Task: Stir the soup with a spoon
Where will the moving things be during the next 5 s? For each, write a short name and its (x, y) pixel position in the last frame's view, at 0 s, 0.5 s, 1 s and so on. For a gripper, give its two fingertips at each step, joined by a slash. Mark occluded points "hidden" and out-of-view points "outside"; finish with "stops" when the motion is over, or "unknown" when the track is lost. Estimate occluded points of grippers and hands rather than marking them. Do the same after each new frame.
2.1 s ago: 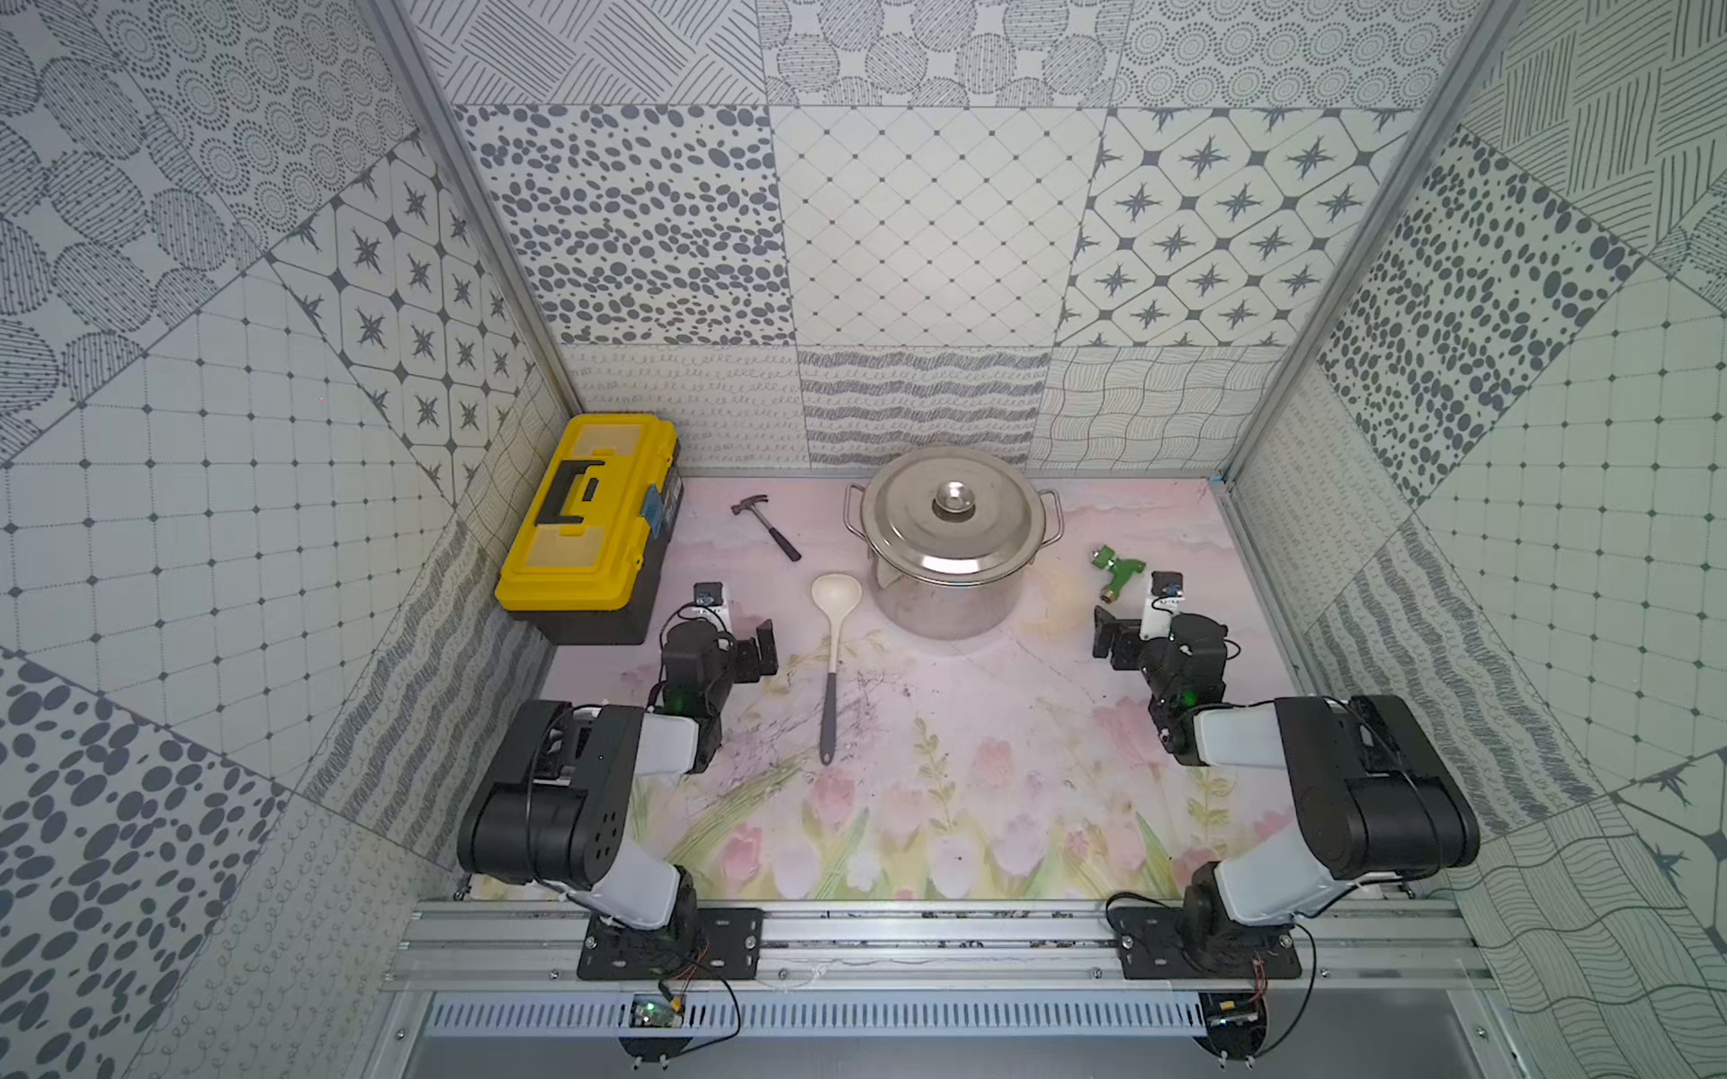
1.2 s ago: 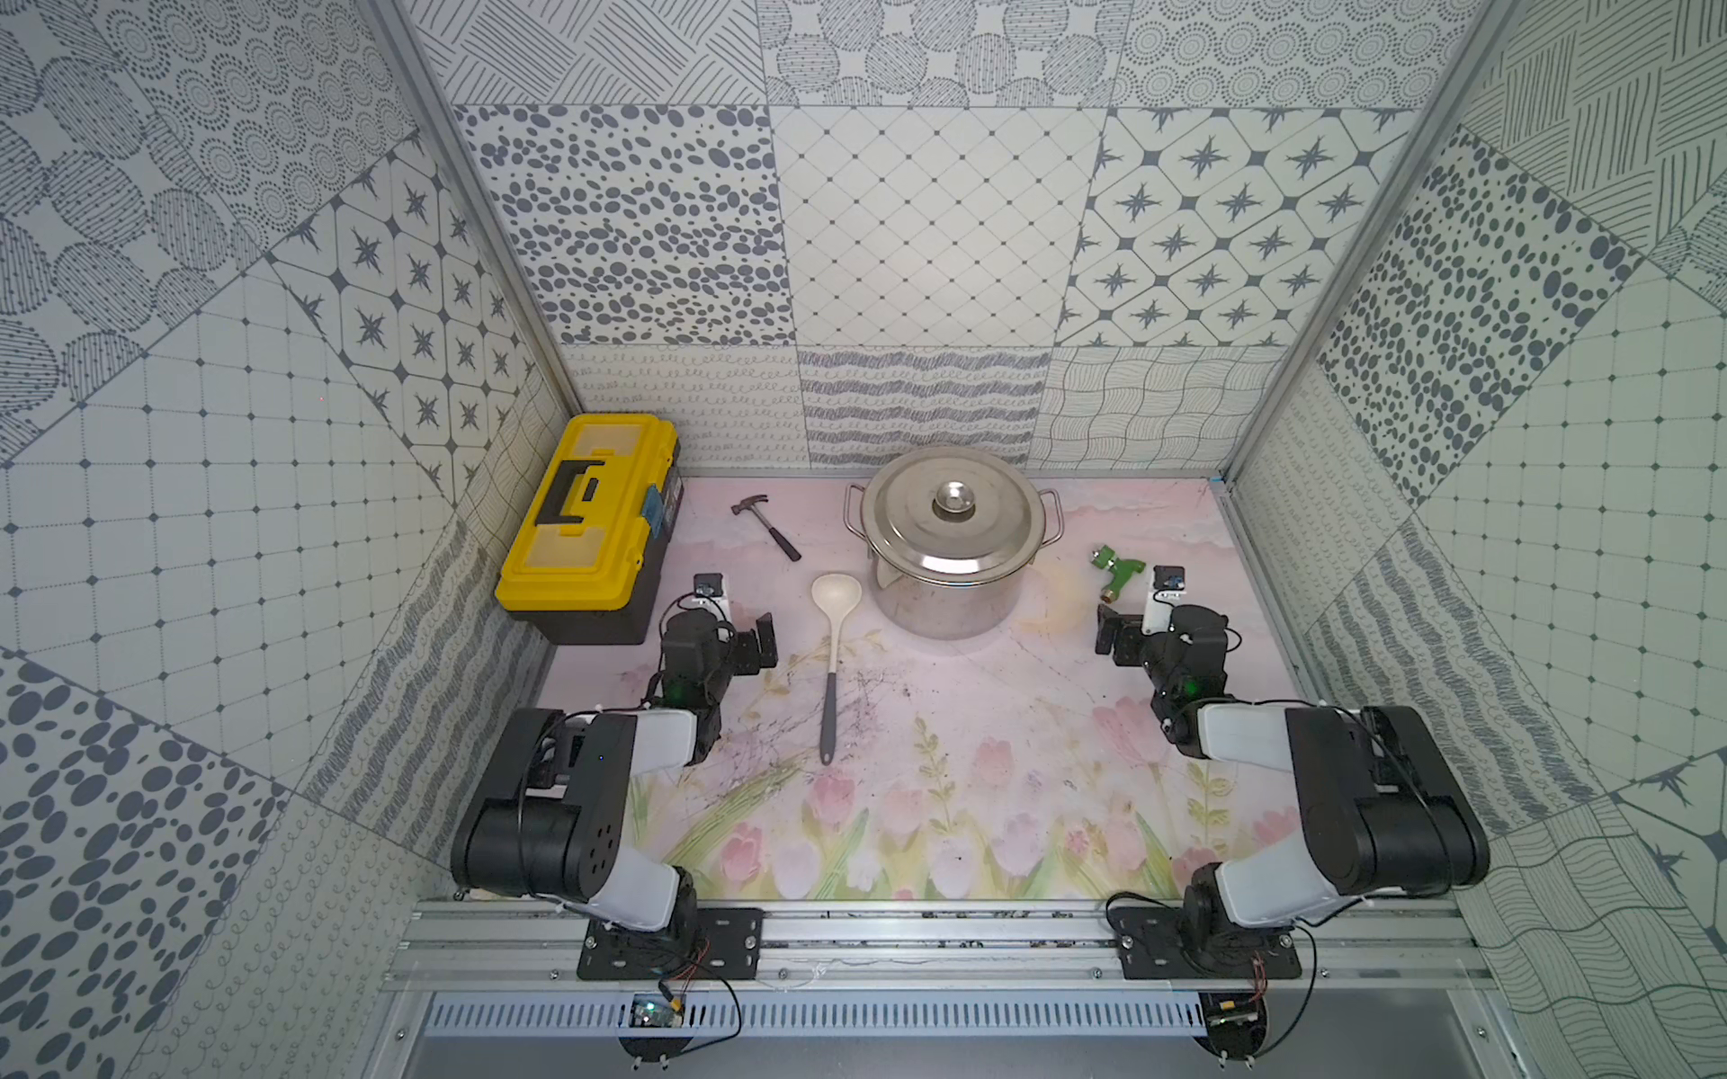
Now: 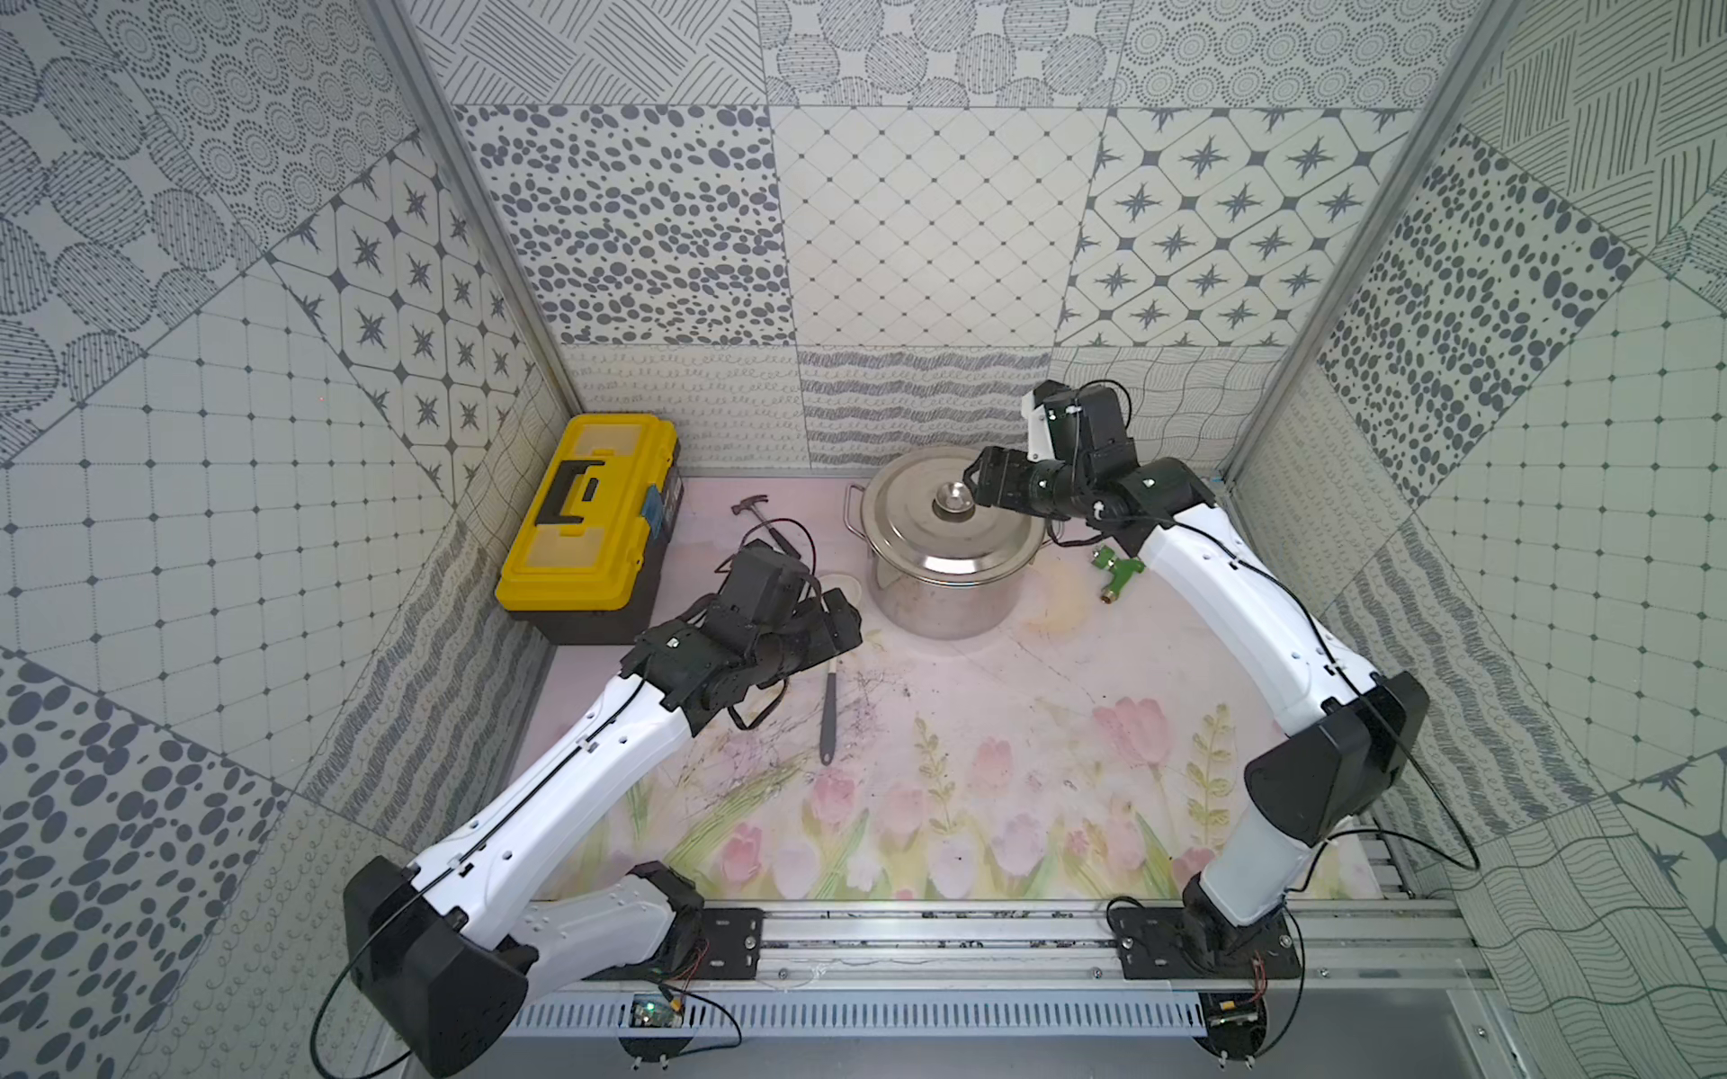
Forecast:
steel pot lid: (953, 513) (953, 513) (953, 513) (953, 513) (952, 511) (950, 487) (949, 472) (977, 597) (1022, 766) (1006, 765) (995, 762)
robot's left gripper: (798, 638)/(857, 610) (780, 648)/(841, 615) (767, 643)/(827, 607) (756, 643)/(815, 604) (756, 643)/(815, 605) (757, 643)/(816, 605) (760, 636)/(818, 597) (766, 602)/(822, 563) (804, 626)/(862, 592) (802, 675)/(860, 639) (798, 684)/(856, 646)
robot's right gripper: (968, 475)/(1017, 486) (941, 480)/(994, 482) (924, 493)/(975, 489) (931, 499)/(982, 493) (931, 502)/(977, 497) (935, 501)/(974, 497) (933, 452)/(974, 448) (968, 586)/(1012, 571) (1007, 755)/(1050, 742) (984, 751)/(1026, 742) (977, 751)/(1017, 743)

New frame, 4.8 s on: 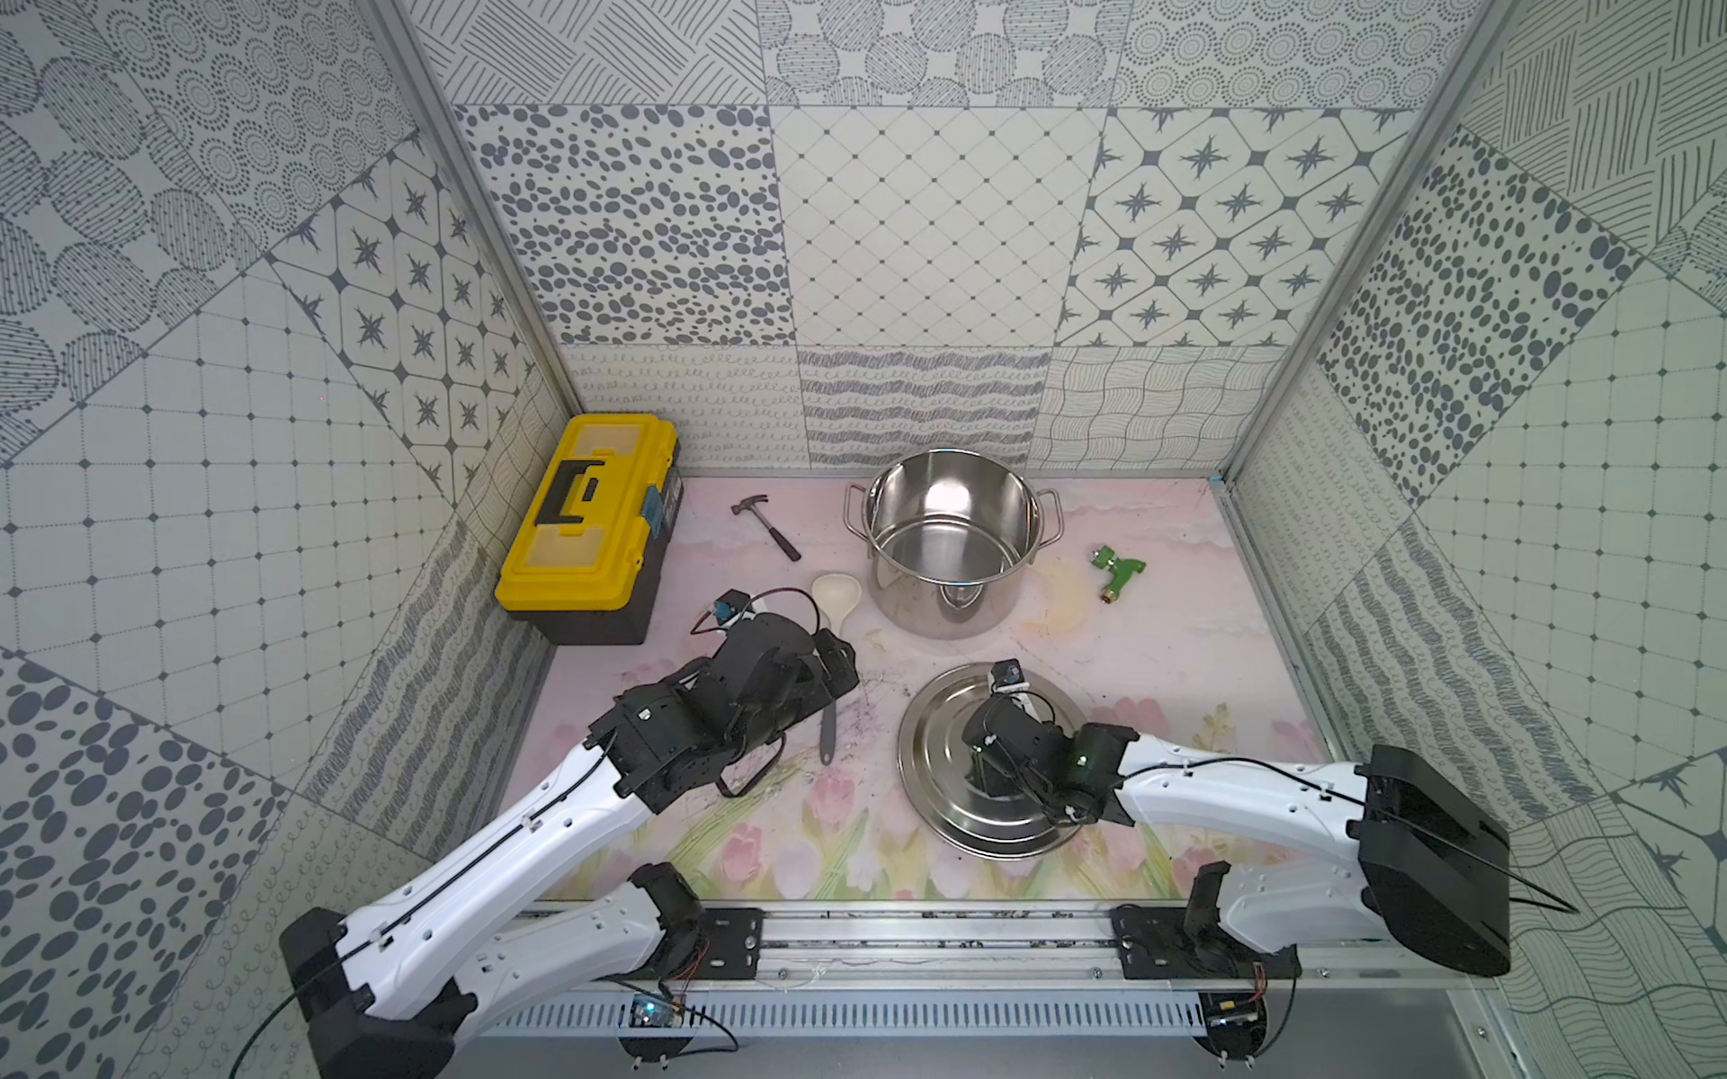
cream spoon with grey handle: (831, 661) (831, 661) (831, 661) (831, 661) (831, 661) (831, 661) (831, 661) (830, 665) (836, 649) (839, 611) (827, 595)
robot's left gripper: (796, 683)/(853, 646) (801, 682)/(860, 644) (802, 679)/(860, 642) (809, 671)/(865, 644) (823, 650)/(856, 641) (819, 662)/(842, 662) (823, 665)/(840, 665) (835, 666)/(838, 665) (824, 641)/(830, 640) (851, 597)/(855, 593) (853, 599)/(854, 593)
robot's right gripper: (980, 750)/(1020, 741) (977, 755)/(1016, 747) (979, 754)/(1019, 747) (982, 757)/(1047, 751) (994, 672)/(1058, 668) (1001, 658)/(1061, 654) (993, 649)/(1054, 644) (982, 641)/(1044, 635) (962, 632)/(1024, 619) (910, 620)/(952, 616) (894, 621)/(932, 611)

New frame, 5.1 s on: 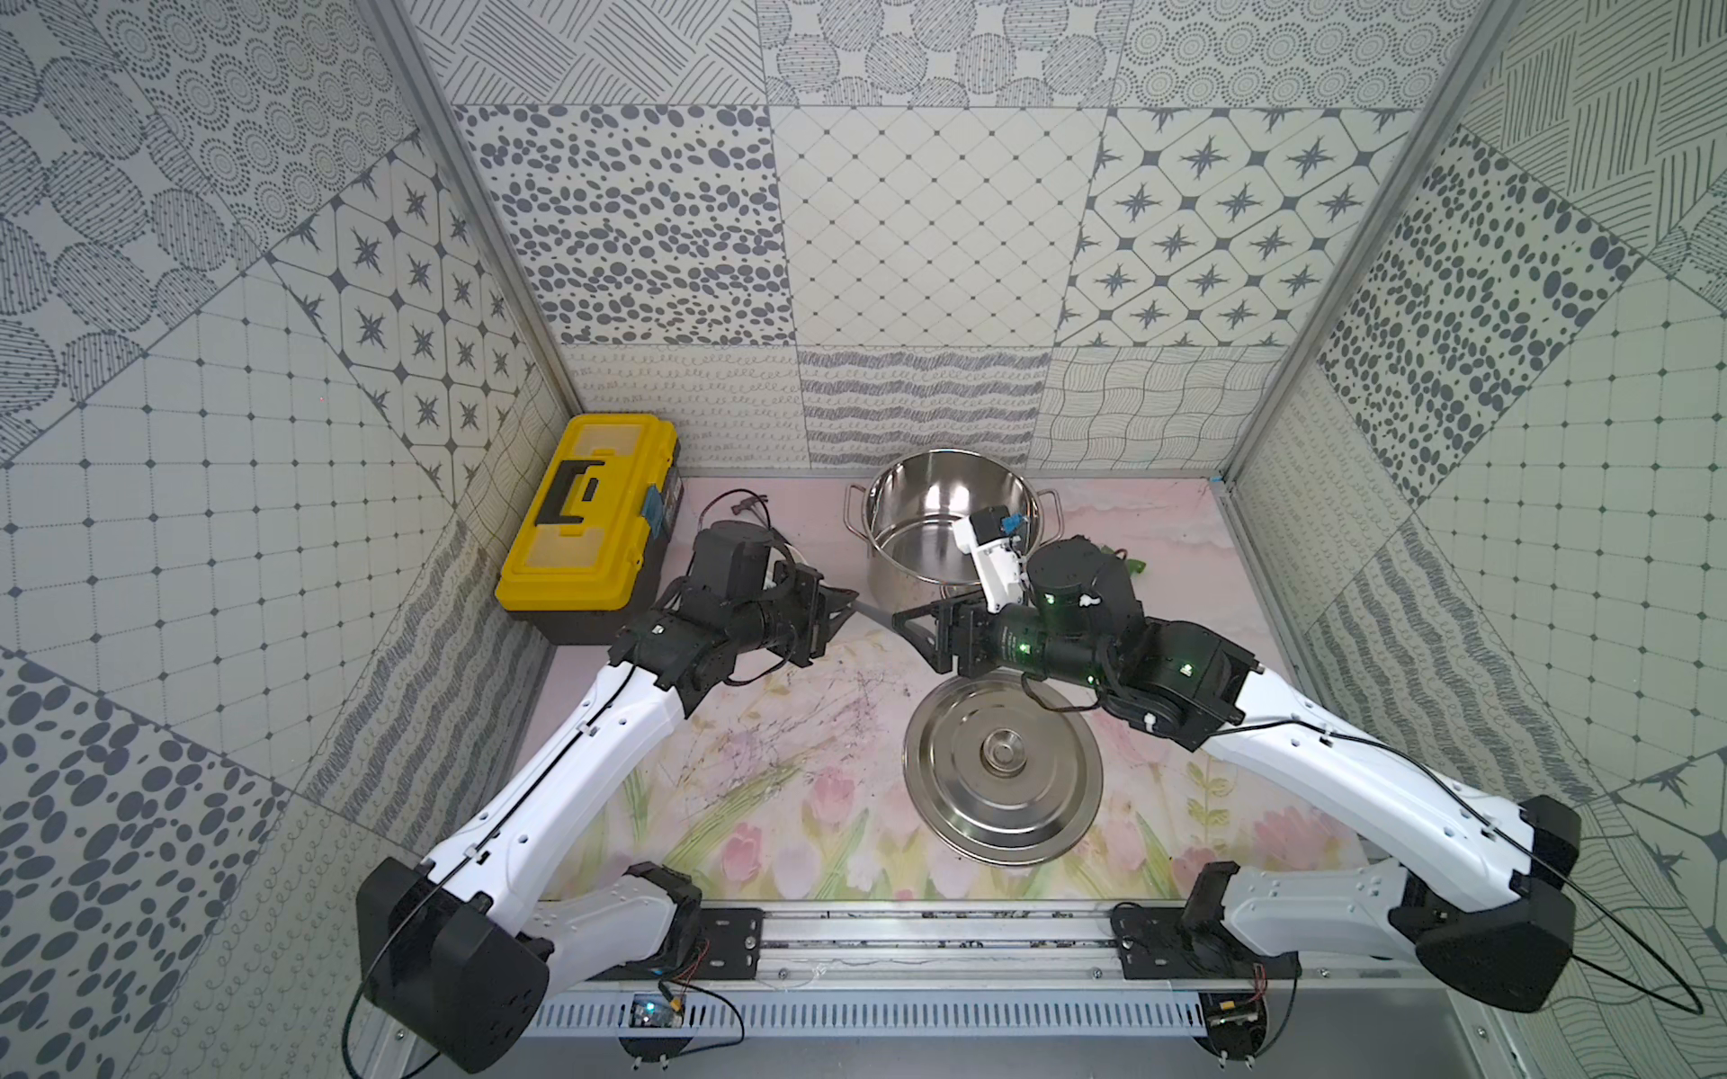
cream spoon with grey handle: (826, 593) (826, 593) (826, 593) (826, 593) (826, 593) (826, 593) (828, 596) (864, 540) (909, 469) (970, 508) (976, 556)
robot's left gripper: (853, 598)/(854, 591) (855, 595)/(855, 588) (856, 597)/(856, 590) (857, 597)/(856, 590) (856, 596)/(856, 589) (855, 597)/(855, 590) (854, 598)/(854, 592) (853, 616)/(850, 546) (821, 531)/(827, 452) (800, 522)/(836, 453) (771, 545)/(843, 508)
robot's right gripper: (894, 622)/(930, 612) (896, 628)/(926, 620) (893, 626)/(914, 621) (895, 626)/(907, 623) (890, 626)/(914, 621) (893, 623)/(910, 620) (900, 620)/(907, 619) (898, 619)/(905, 617) (968, 503)/(977, 498) (1005, 510)/(1015, 504) (990, 570)/(998, 564)

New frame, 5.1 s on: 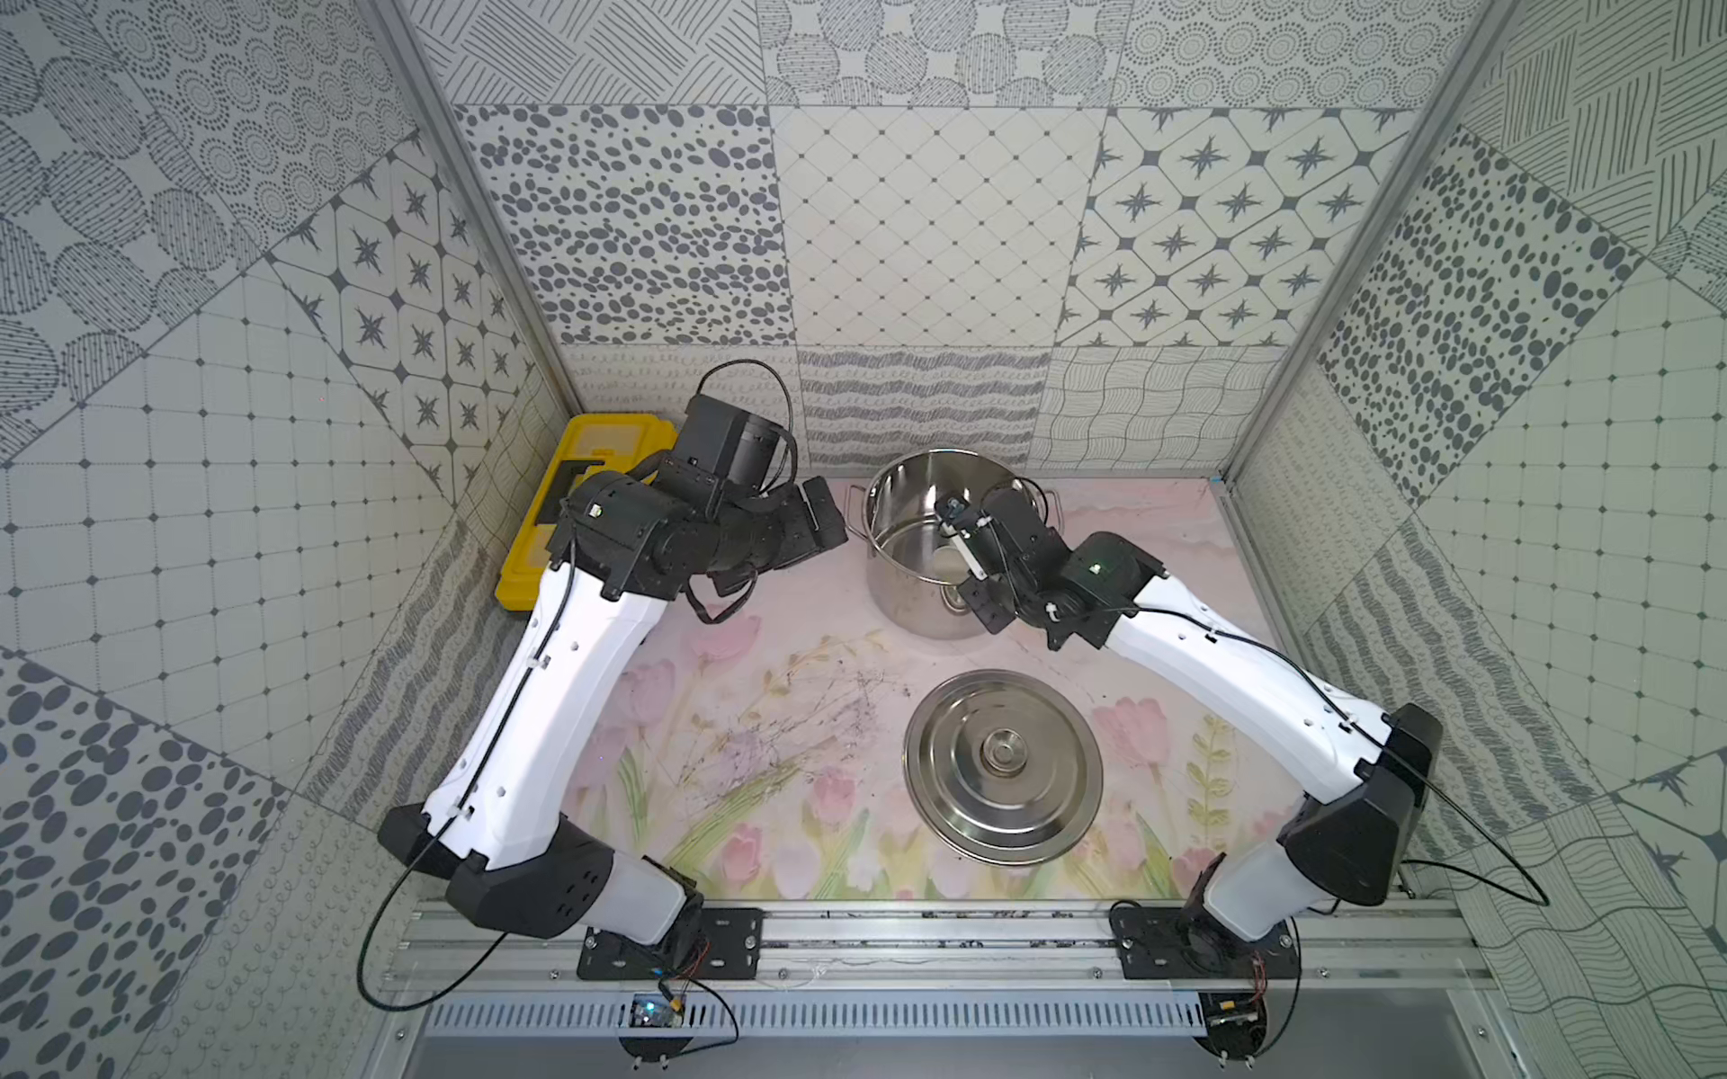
cream spoon with grey handle: (974, 566) (934, 569) (963, 534) (985, 553) (944, 551) (961, 518) (996, 534) (966, 564) (948, 526) (989, 514) (1002, 549)
robot's left gripper: (770, 552)/(843, 517) (775, 560)/(848, 528) (779, 561)/(851, 529) (784, 556)/(855, 523) (788, 554)/(858, 521) (802, 543)/(870, 516) (835, 501)/(902, 483) (844, 496)/(910, 481) (841, 501)/(907, 485) stops
robot's right gripper: (985, 577)/(992, 571) (950, 562)/(958, 556) (979, 521)/(987, 516) (1005, 542)/(1013, 538) (960, 546)/(968, 542) (978, 506)/(986, 503) (1012, 523)/(1021, 520) (986, 554)/(995, 551) (961, 512)/(970, 509) (1008, 502)/(1017, 500) (1033, 538)/(1042, 535)

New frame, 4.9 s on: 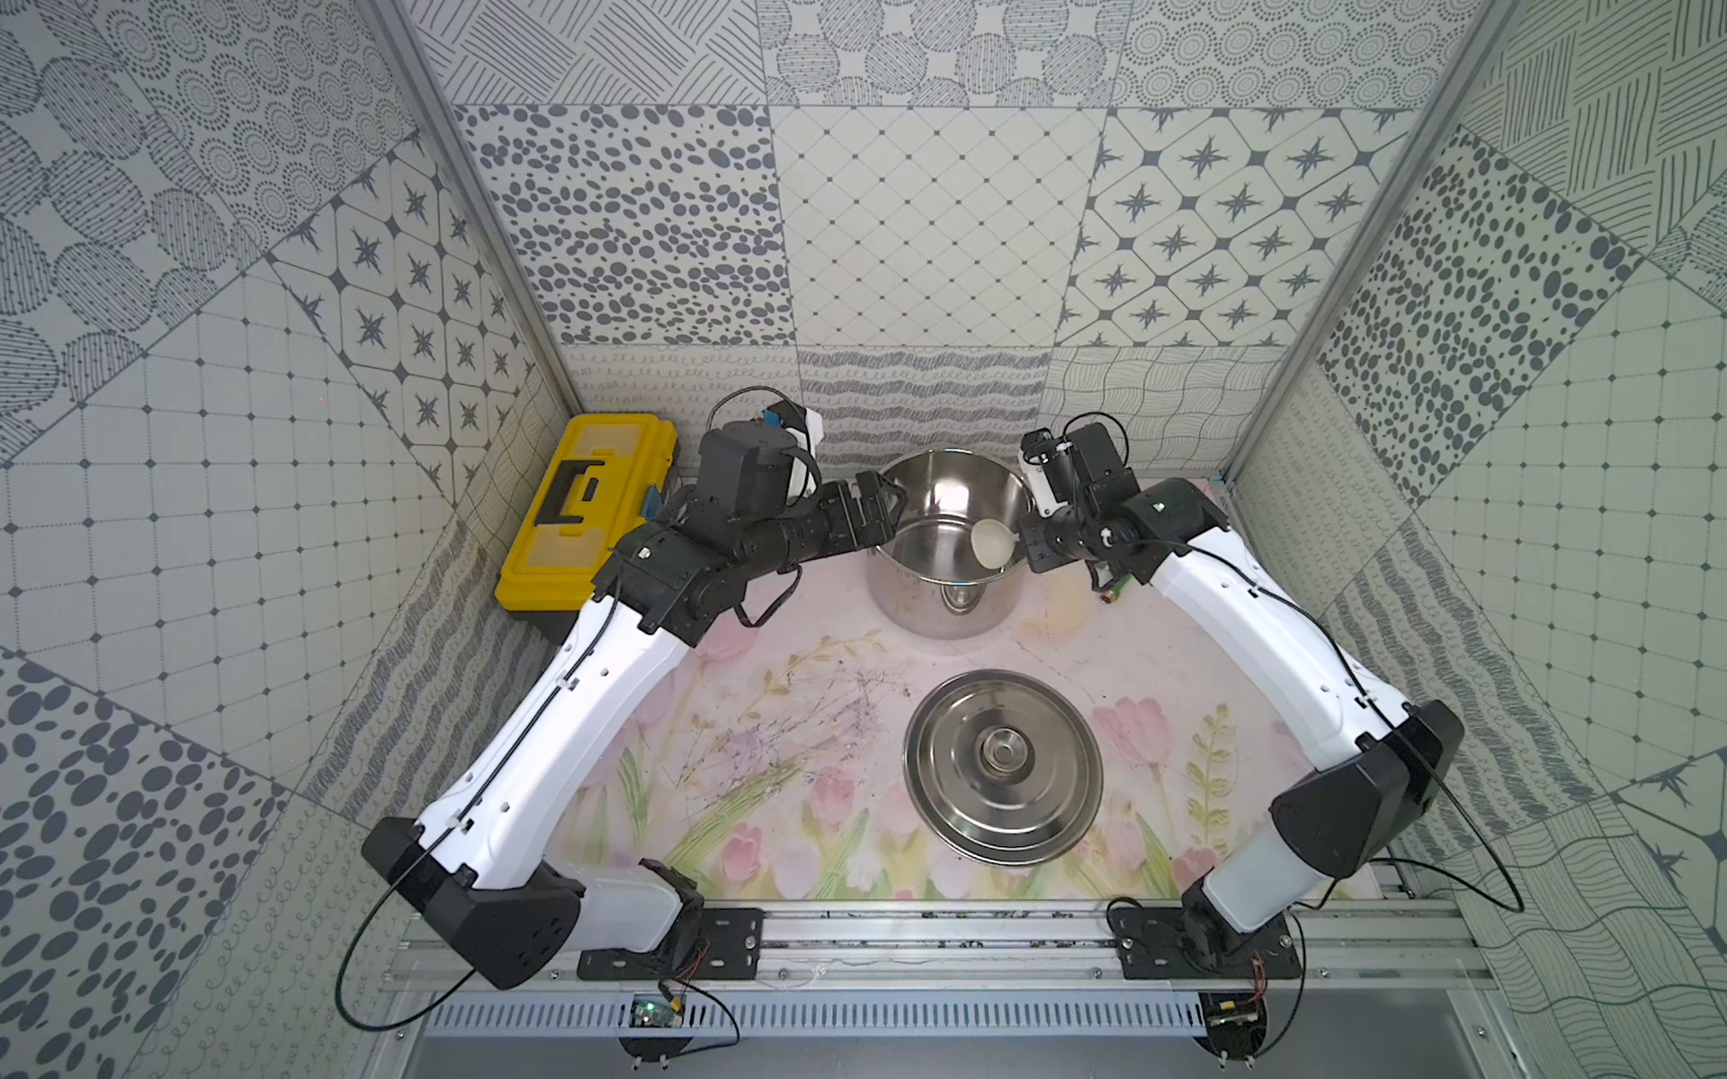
cream spoon with grey handle: (1009, 545) (966, 542) (969, 517) (981, 521) (956, 539) (958, 547) (974, 550) (991, 553) (959, 545) (963, 520) (1001, 537)
robot's left gripper: (838, 509)/(904, 493) (839, 510)/(905, 493) (835, 510)/(901, 492) (845, 500)/(910, 481) (843, 511)/(908, 493) (836, 544)/(901, 529) (853, 528)/(917, 524) (859, 523)/(922, 523) (842, 562)/(905, 556) (823, 586)/(887, 578) (823, 578)/(887, 571)
robot's right gripper: (1034, 535)/(1043, 532) (979, 538)/(988, 535) (982, 501)/(990, 499) (1021, 525)/(1030, 522) (987, 546)/(996, 544) (959, 511)/(968, 508) (1010, 497)/(1019, 495) (1029, 542)/(1038, 541) (970, 534)/(978, 533) (983, 501)/(992, 499) (1026, 533)/(1034, 530)

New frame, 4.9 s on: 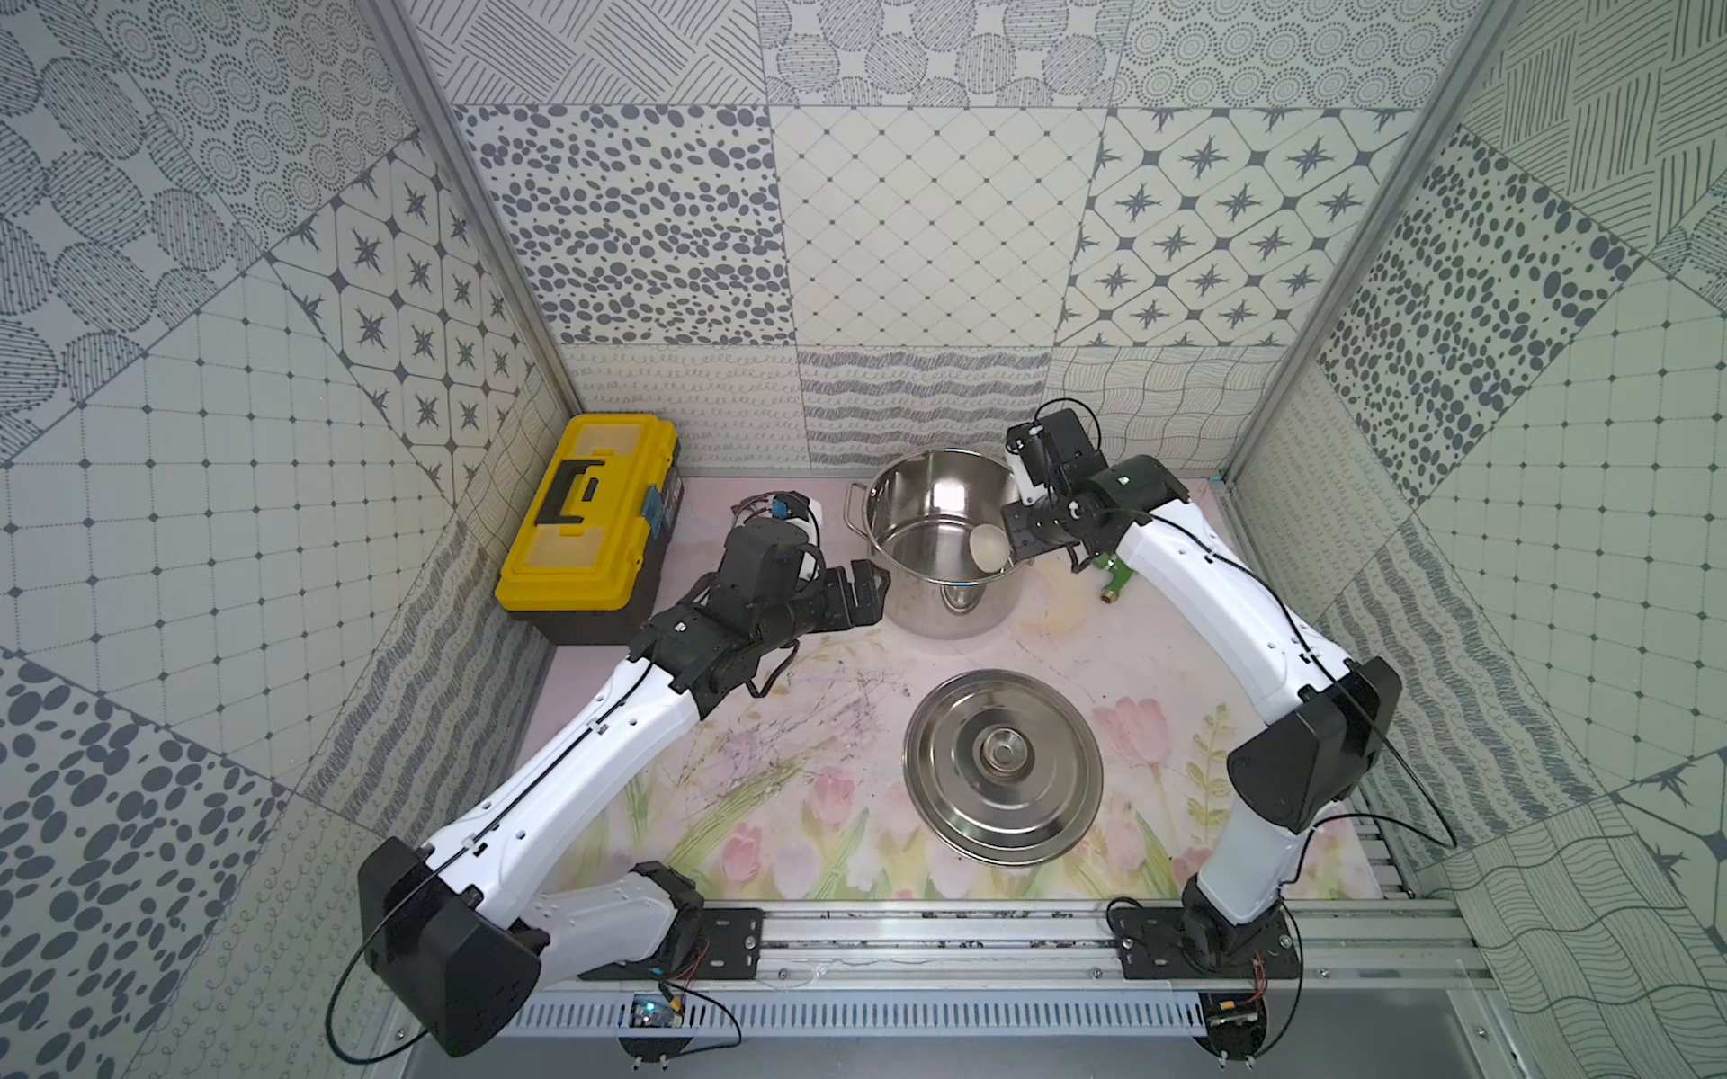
cream spoon with grey handle: (1006, 539) (979, 528) (985, 510) (1001, 536) (988, 557) (940, 551) (955, 512) (1002, 535) (989, 562) (947, 543) (957, 506)
robot's right gripper: (1024, 529)/(1033, 526) (984, 542)/(993, 539) (1002, 500)/(1011, 498) (1036, 527)/(1045, 525) (1009, 554)/(1018, 552) (959, 541)/(967, 539) (965, 502)/(974, 500) (1022, 520)/(1030, 518) (1019, 556)/(1027, 553) (963, 538)/(971, 536) (967, 485)/(975, 483)

